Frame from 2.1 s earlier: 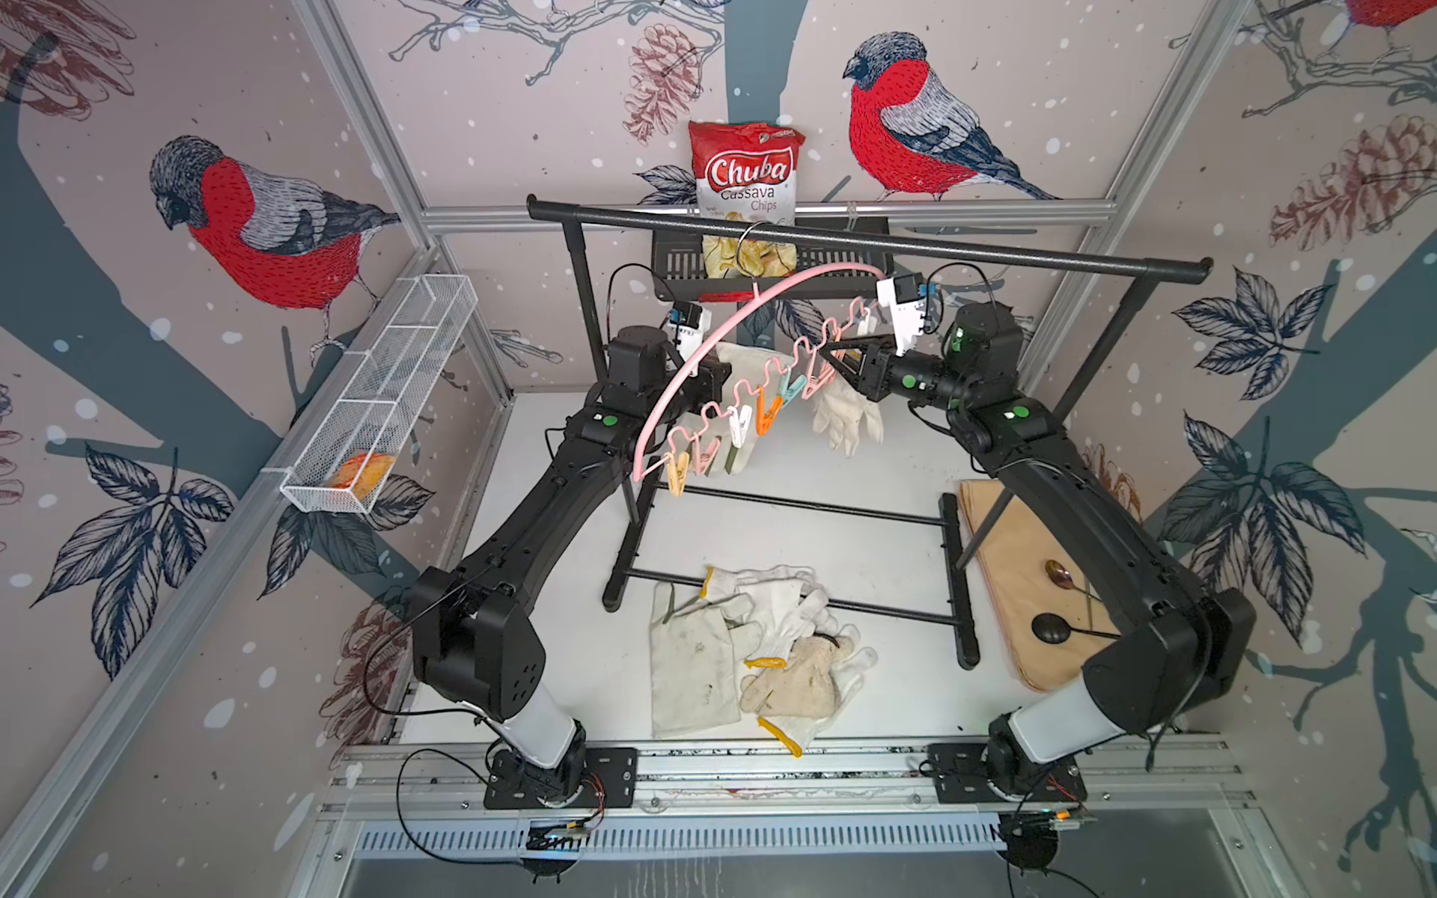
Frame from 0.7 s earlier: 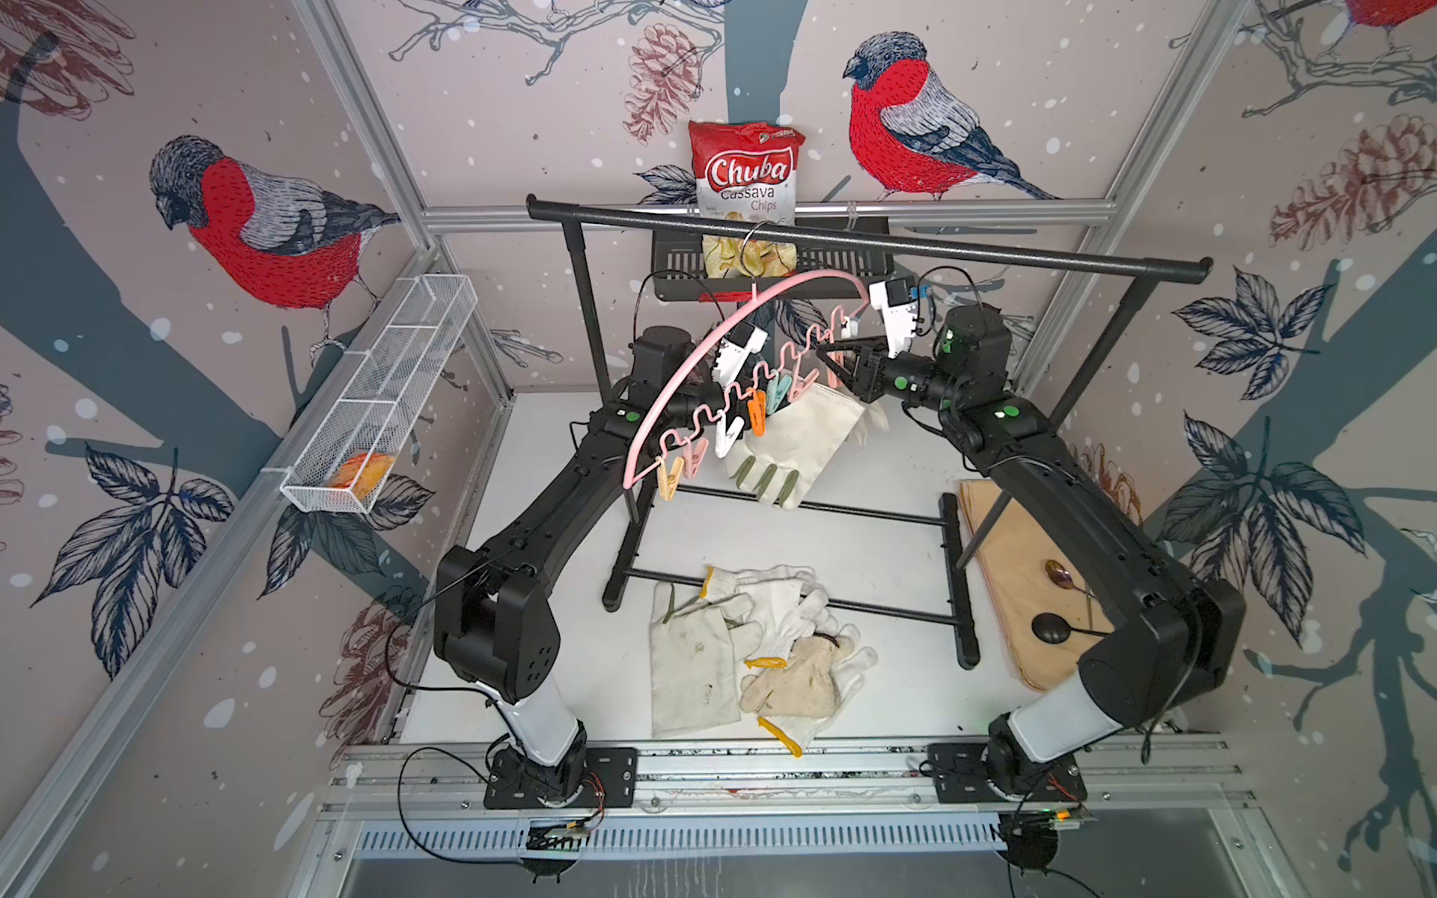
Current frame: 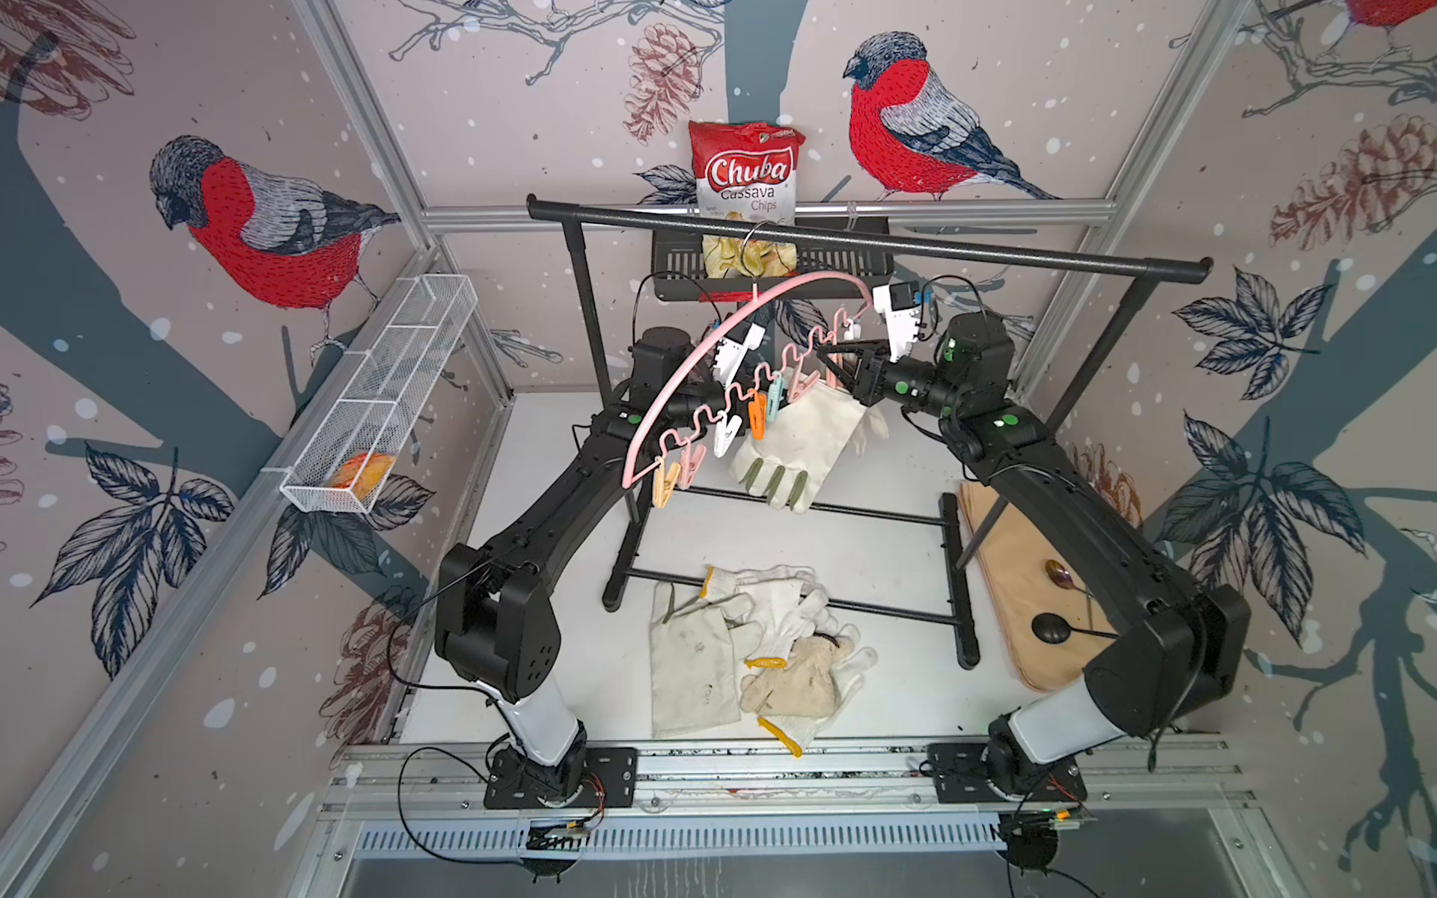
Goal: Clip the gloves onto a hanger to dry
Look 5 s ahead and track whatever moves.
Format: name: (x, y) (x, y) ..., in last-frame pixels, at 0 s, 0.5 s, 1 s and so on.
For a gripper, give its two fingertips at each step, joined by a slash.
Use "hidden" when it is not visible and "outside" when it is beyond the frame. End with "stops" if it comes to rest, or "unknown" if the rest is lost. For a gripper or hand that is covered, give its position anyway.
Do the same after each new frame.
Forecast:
pink clip hanger: (746, 375) (748, 375) (739, 375) (726, 377) (703, 382) (690, 383) (692, 384) stops
robot's left gripper: (791, 395)/(792, 396) (796, 390)/(797, 390) (796, 388)/(797, 388) (787, 388)/(788, 389) (744, 385)/(754, 389) (686, 382)/(701, 386) (659, 401)/(676, 405) (614, 435)/(635, 437) (550, 484)/(586, 476) (554, 514)/(586, 504) (545, 525)/(577, 515)
robot's right gripper: (819, 351)/(825, 349) (821, 350)/(827, 347) (820, 350)/(832, 345) (828, 344)/(853, 334) (834, 341)/(862, 330) (840, 351)/(869, 340) (832, 390)/(859, 383) (803, 457)/(831, 447) (766, 559)/(788, 541) (742, 641)/(755, 611) (759, 686)/(758, 639)

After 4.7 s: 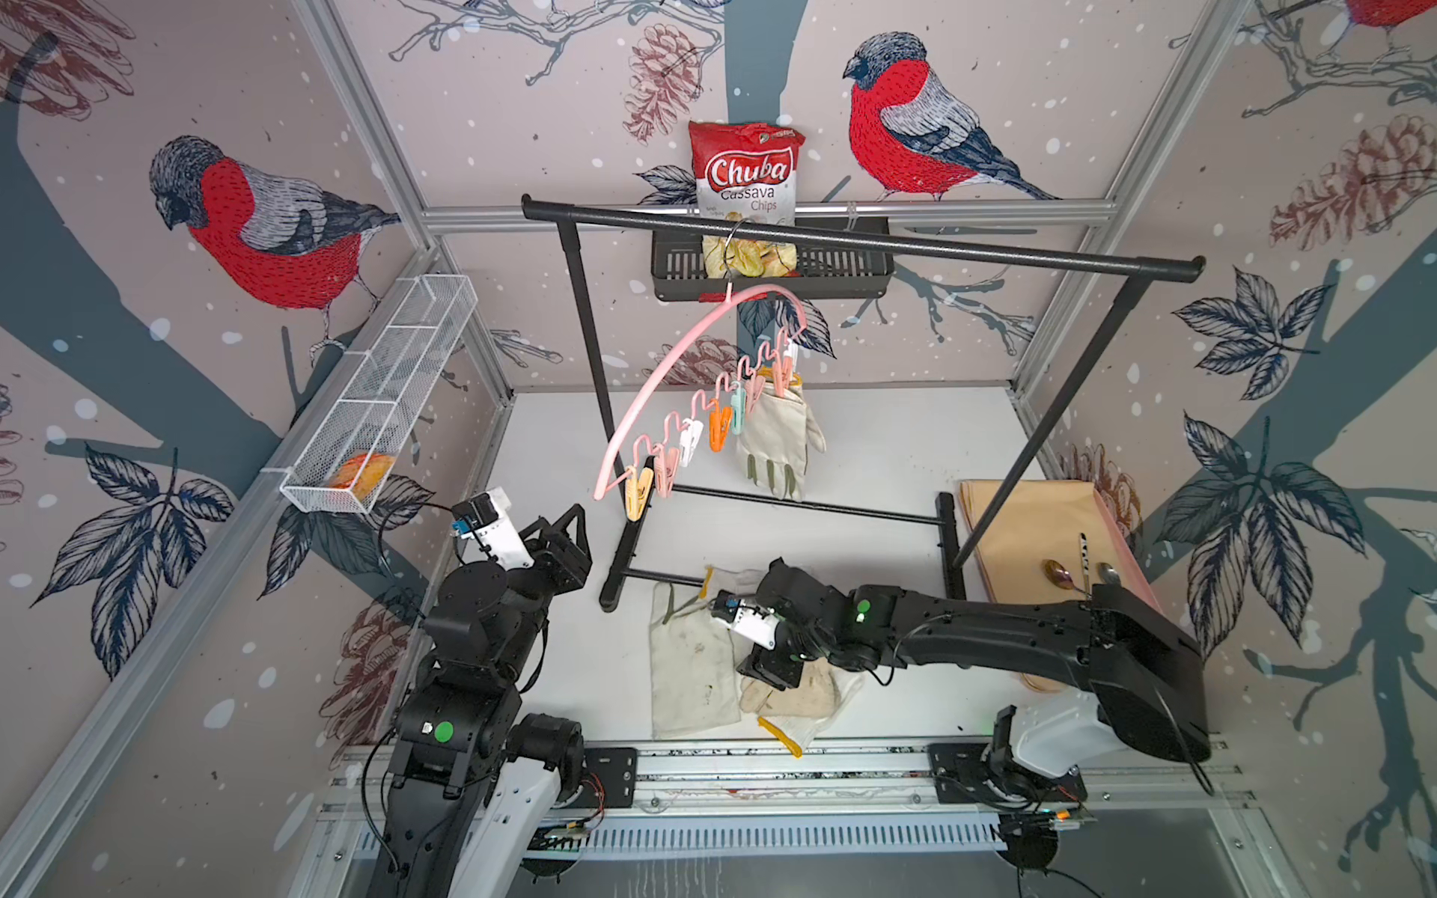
cream glove with green stripes: (698, 660) (698, 660) (695, 660) (691, 660) (685, 659) (679, 658) (675, 653) (677, 625) (710, 579) (749, 563) (750, 568)
robot's left gripper: (548, 519)/(580, 508) (544, 531)/(577, 521) (552, 535)/(583, 525) (557, 538)/(587, 527) (558, 537)/(588, 525) (562, 536)/(591, 525) (560, 537)/(589, 526) (547, 517)/(582, 510) (590, 512)/(625, 532) (653, 524)/(676, 557) (676, 533)/(690, 567)
robot's right gripper: (741, 671)/(751, 635) (755, 664)/(748, 620) (735, 655)/(721, 622) (727, 666)/(711, 635) (729, 663)/(713, 633) (715, 667)/(700, 638) (701, 657)/(701, 655) (681, 607)/(681, 604) (751, 542)/(752, 540) (792, 537)/(793, 535) (783, 537)/(784, 535)

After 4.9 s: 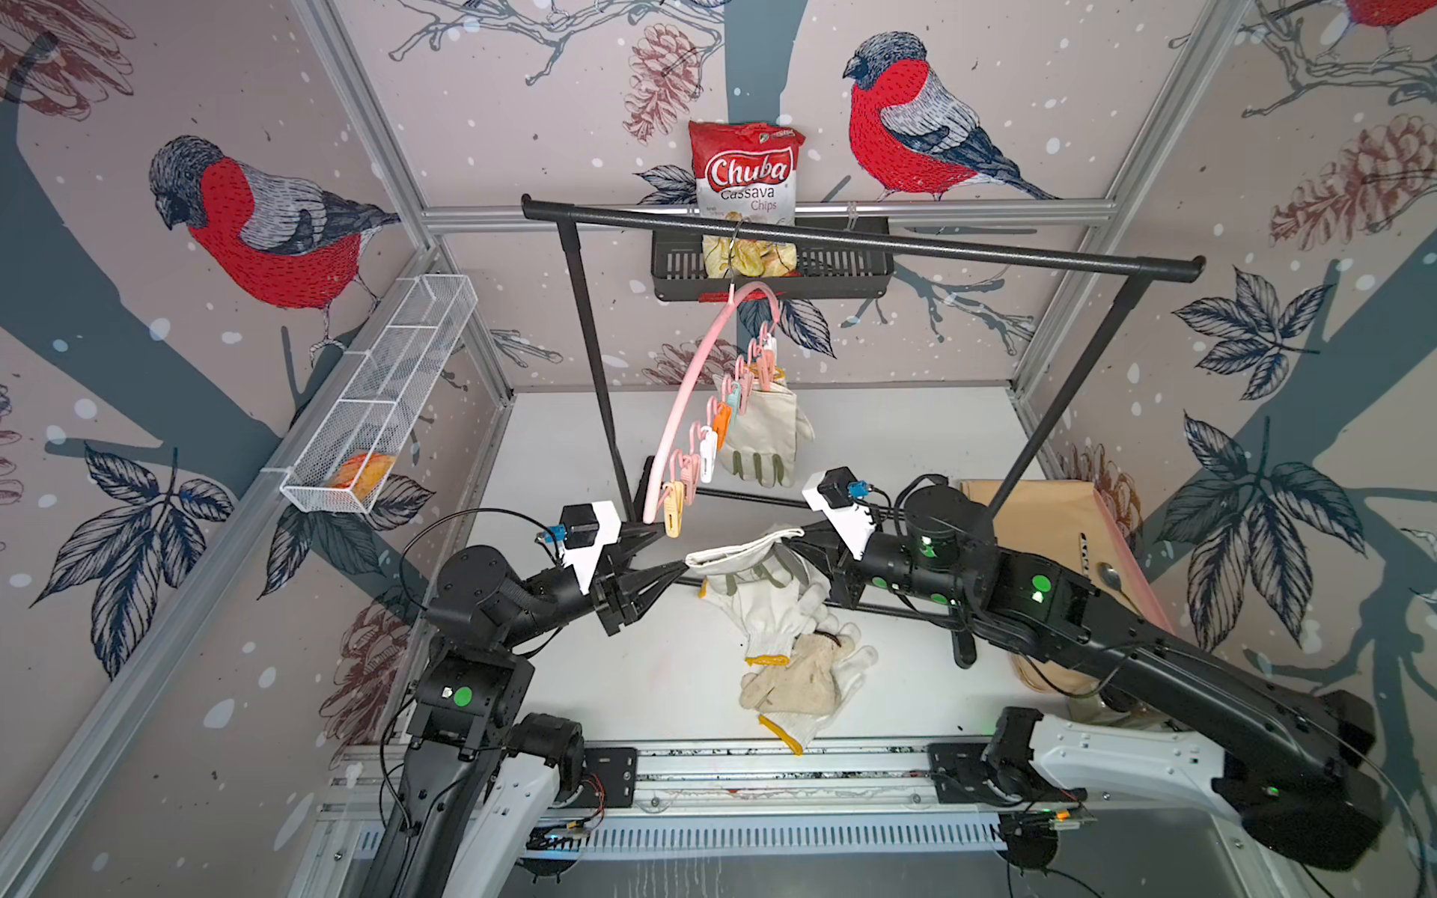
cream glove with green stripes: (752, 568) (742, 568) (732, 569) (724, 572) (716, 563) (710, 534) (717, 523) (724, 512) stops
robot's left gripper: (671, 526)/(687, 561) (679, 549)/(692, 584) (678, 533)/(693, 567) (690, 555)/(690, 557) (687, 555)/(688, 556) (698, 511)/(699, 512) (704, 489)/(705, 490) stops
robot's right gripper: (784, 538)/(785, 536) (785, 533)/(786, 531) (770, 540)/(771, 538) (766, 538)/(768, 535) (818, 469)/(839, 459) (792, 403)/(807, 402) (766, 398)/(779, 395) (755, 386)/(768, 383) (742, 382)/(755, 380) (737, 385)/(750, 382) (730, 386)/(742, 382)

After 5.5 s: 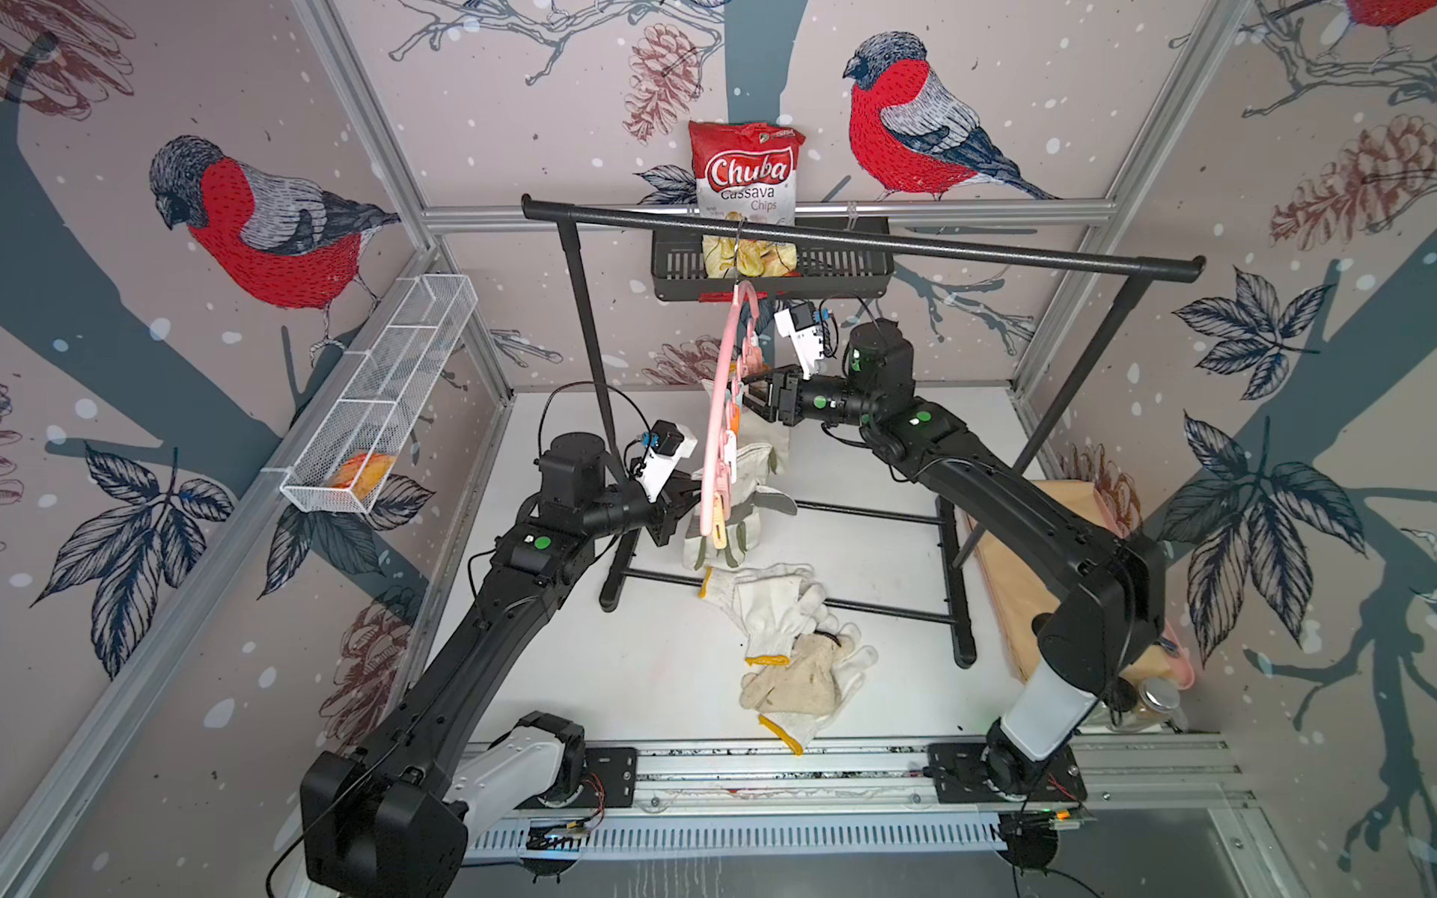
cream glove with green stripes: (732, 505) (734, 503) (698, 471) (702, 458) (719, 452) (725, 445) stops
robot's left gripper: (714, 484)/(715, 485) (716, 482)/(717, 484) (685, 454)/(687, 454) (667, 422)/(669, 422) (712, 415)/(713, 416) (722, 411)/(724, 412) stops
robot's right gripper: (726, 388)/(739, 383) (735, 386)/(746, 381) (741, 387)/(753, 381) (742, 386)/(753, 380) (741, 387)/(754, 381) (750, 389)/(762, 383) (751, 386)/(763, 379) (766, 377)/(780, 371) (780, 372)/(792, 366) (776, 366)/(789, 361) (754, 383)/(767, 377)

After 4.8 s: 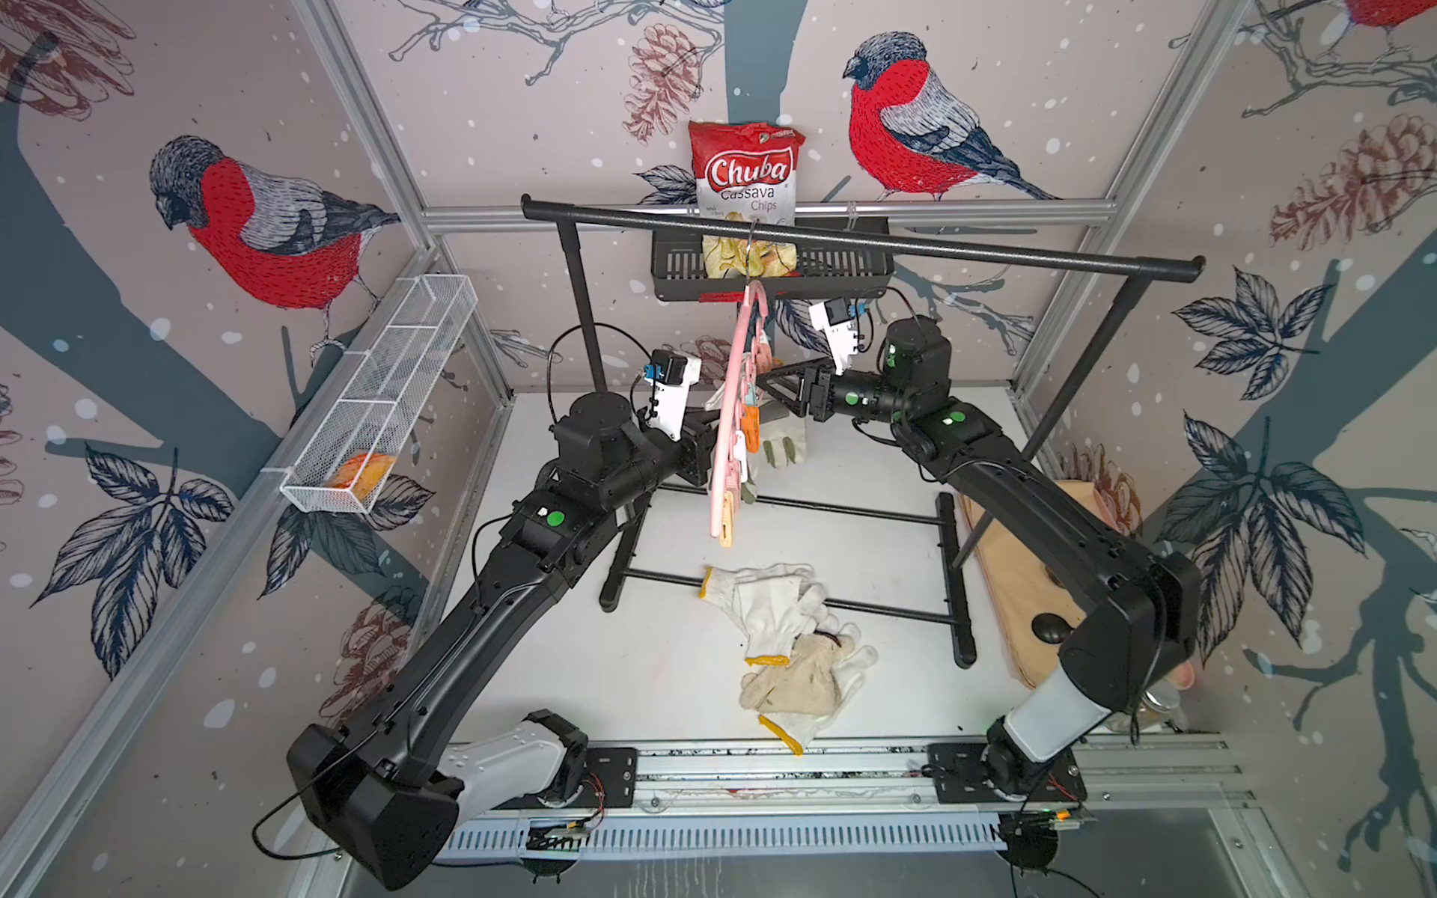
pink clip hanger: (739, 404) (739, 404) (736, 404) (736, 404) (736, 404) (745, 406) (754, 406) (763, 406) (757, 404) (758, 405) (790, 397)
cream glove with green stripes: (734, 442) (735, 442) (736, 442) (734, 442) (734, 442) (733, 442) (732, 443) (731, 450) (736, 485) (750, 493) (754, 477)
robot's left gripper: (729, 412)/(730, 413) (730, 412)/(731, 413) (731, 410)/(733, 411) (732, 409)/(734, 410) (733, 409)/(734, 410) (734, 410)/(735, 411) (734, 410)/(736, 411) (726, 422)/(727, 423) (737, 464)/(738, 465) (743, 471)/(744, 472) (750, 447)/(751, 448)

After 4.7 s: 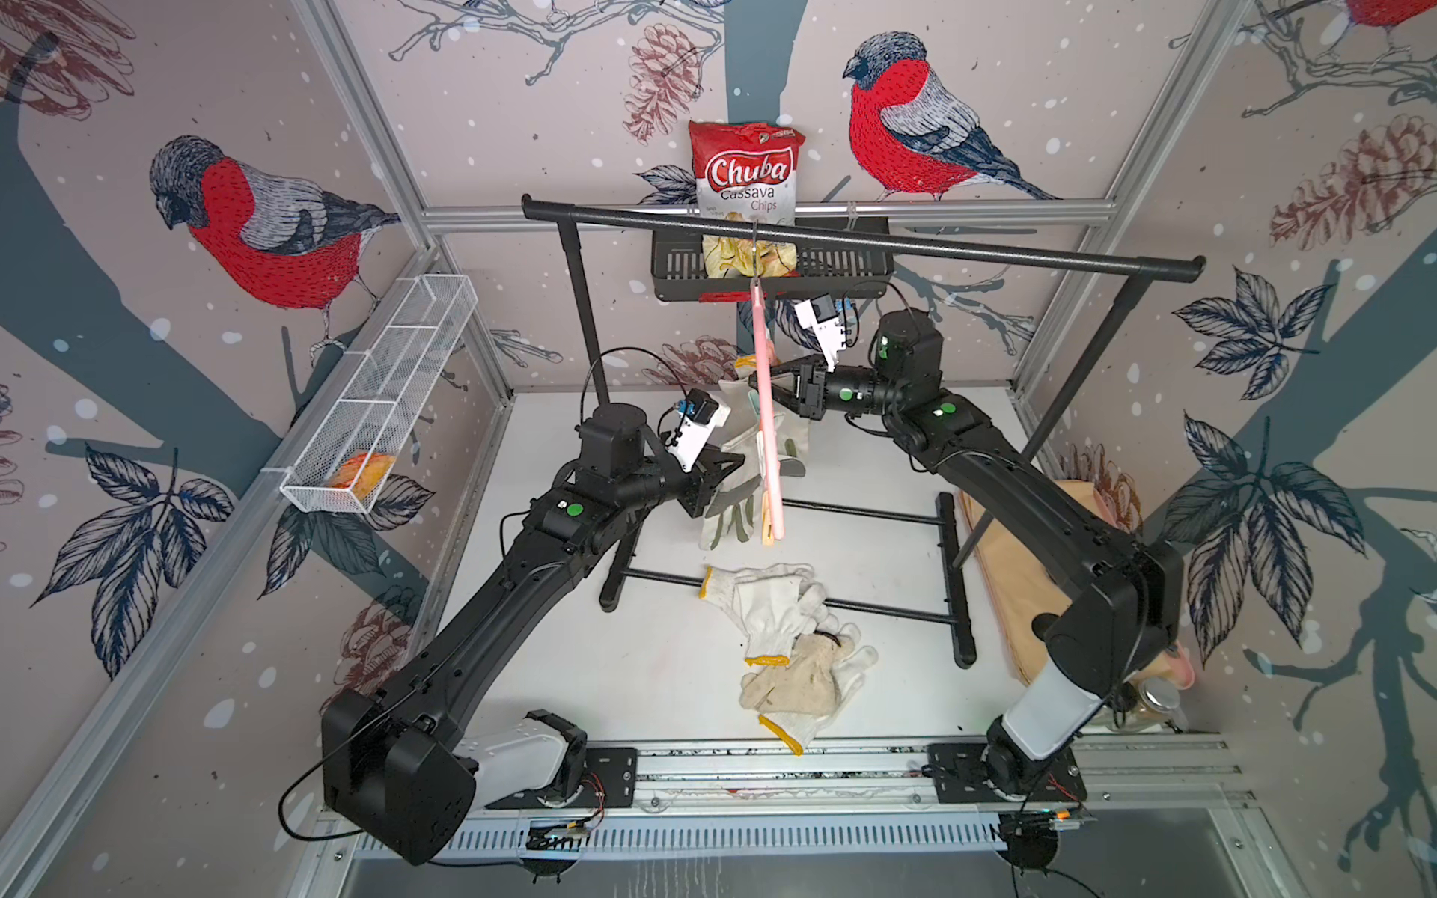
pink clip hanger: (766, 406) (806, 391) (807, 392) (786, 399) (775, 406) (746, 405) stops
cream glove with green stripes: (761, 420) (746, 420) (740, 420) (737, 420) (744, 422) (756, 425) (783, 426) stops
cream glove with green stripes: (748, 483) (758, 473) (756, 471) (736, 463) (711, 469) (674, 427) (711, 428) (729, 432) (737, 435) stops
robot's left gripper: (741, 457)/(742, 458) (752, 447)/(753, 448) (746, 448)/(747, 449) (727, 436)/(728, 437) (680, 455)/(682, 456) (681, 401)/(682, 402) (714, 402)/(715, 403) (743, 400)/(744, 400) (747, 403)/(749, 403) stops
robot's right gripper: (750, 380)/(753, 377) (752, 378)/(754, 376) (752, 378)/(754, 375) (750, 379)/(757, 373) (768, 375)/(778, 369) (777, 377)/(789, 371) (781, 391)/(795, 384) (773, 387)/(788, 380) (770, 386)/(785, 378) stops

